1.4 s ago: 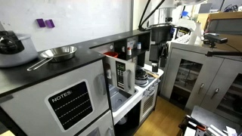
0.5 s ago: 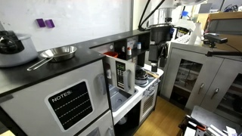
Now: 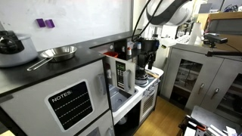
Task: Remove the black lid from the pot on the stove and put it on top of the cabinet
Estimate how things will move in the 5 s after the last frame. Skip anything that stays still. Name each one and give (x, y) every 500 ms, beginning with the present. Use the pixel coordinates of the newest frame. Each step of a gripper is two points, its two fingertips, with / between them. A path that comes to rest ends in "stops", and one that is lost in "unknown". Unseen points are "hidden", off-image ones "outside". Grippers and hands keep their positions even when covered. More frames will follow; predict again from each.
gripper: (149, 69)/(142, 73) (144, 66)/(137, 70) (144, 65)/(138, 69) (145, 66)/(139, 70) (143, 68)/(138, 72) (145, 67)/(139, 71) (146, 69)/(140, 73) (145, 70)/(139, 74) (143, 70)/(138, 74) (141, 71)/(139, 73) (142, 71)/(140, 73)

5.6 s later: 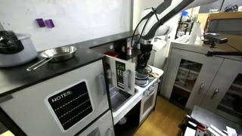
black pot lid: (144, 69) (160, 68) (156, 58) (151, 49) (146, 39) (140, 34) (134, 31) (127, 30) (114, 32) (107, 37) (106, 39)
gripper: (145, 66)/(143, 68) (161, 64)/(159, 66) (170, 54)/(168, 57) (161, 45)/(159, 47) (149, 35)/(146, 37) (140, 30)/(138, 32) (137, 27)/(134, 29) (129, 26)/(126, 28) (115, 28)/(112, 29) (108, 36)/(104, 37) (109, 35)/(104, 37)

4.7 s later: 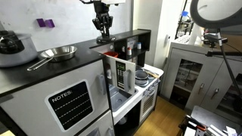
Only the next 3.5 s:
gripper: (108, 35)/(104, 37) (109, 34)/(103, 36) (111, 25)/(100, 28) (117, 10)/(105, 12) (127, 9)/(115, 11) (137, 17)/(125, 19) (135, 22)/(122, 23) (134, 21)/(121, 22)

